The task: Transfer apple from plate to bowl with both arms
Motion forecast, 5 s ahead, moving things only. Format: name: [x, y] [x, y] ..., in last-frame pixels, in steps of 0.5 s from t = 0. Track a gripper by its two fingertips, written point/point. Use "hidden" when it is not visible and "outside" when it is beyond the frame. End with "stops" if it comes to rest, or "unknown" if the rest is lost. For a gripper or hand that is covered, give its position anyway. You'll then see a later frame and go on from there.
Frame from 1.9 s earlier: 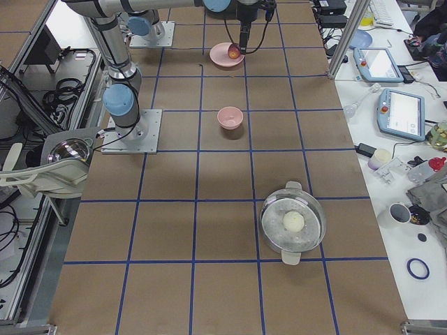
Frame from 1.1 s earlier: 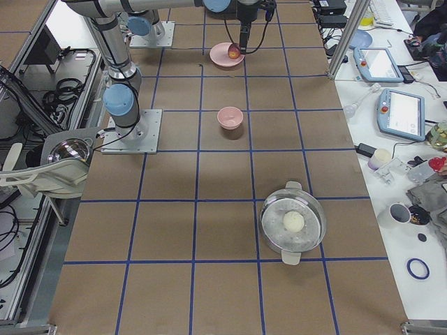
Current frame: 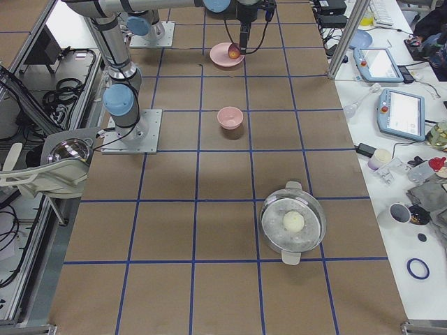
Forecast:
red apple: [234, 52] [234, 52] [234, 52] [234, 52] [234, 52] [234, 52] hidden hidden hidden [236, 42] [239, 26]
robot's left gripper: outside/[236, 4] [238, 4]/[238, 13] [241, 11]/[240, 20] [240, 8]/[239, 18] [239, 21]/[239, 30] [239, 37]/[238, 46] [236, 47]/[235, 56] [234, 48]/[233, 57] [234, 49]/[233, 56] [235, 42]/[234, 49] [239, 23]/[238, 29]
robot's right gripper: [246, 41]/[243, 54] [246, 42]/[243, 54] [245, 42]/[243, 55] [245, 42]/[242, 55] [245, 43]/[243, 55] [247, 56]/[246, 70] [244, 87]/[243, 102] [238, 103]/[237, 119] [236, 104]/[234, 120] stops

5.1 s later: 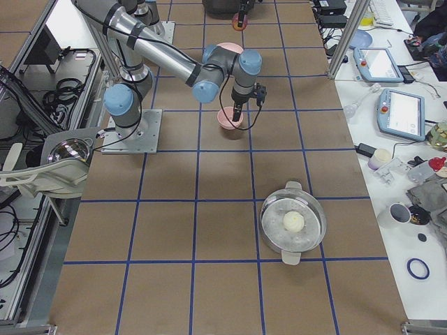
red apple: [240, 22] [238, 23] [236, 23] [235, 23] [235, 23] [234, 24] [234, 25] [233, 42] [232, 60] [231, 76] [232, 79]
small pink bowl: [230, 118] [230, 118] [231, 117] [232, 110] [233, 97] [234, 84] stops
robot's left gripper: [239, 21]/[238, 27] [238, 21]/[238, 28] [236, 22]/[236, 29] [236, 22]/[235, 28] [235, 22]/[235, 28] [234, 22]/[234, 29] [234, 24]/[234, 31] [233, 39]/[235, 45] [231, 62]/[235, 69] [231, 74]/[234, 81] [231, 77]/[234, 84]
robot's right gripper: [237, 104]/[234, 120] [237, 115]/[236, 129] [232, 124]/[231, 129] [233, 127]/[233, 128] [236, 110]/[236, 111] [232, 92]/[232, 93] [236, 85]/[235, 95] [243, 71]/[243, 85] [242, 45]/[241, 58] [245, 39]/[244, 52] [245, 40]/[244, 53]

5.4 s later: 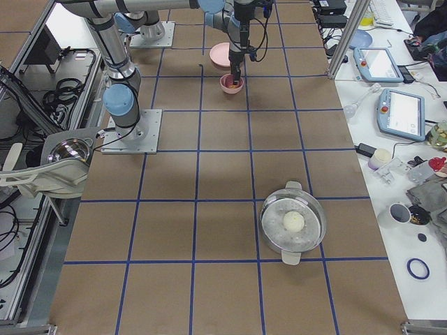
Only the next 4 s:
robot's left gripper: [232, 75]/[235, 84] [238, 64]/[239, 73] [236, 39]/[235, 48] [237, 4]/[236, 11] outside outside outside stops

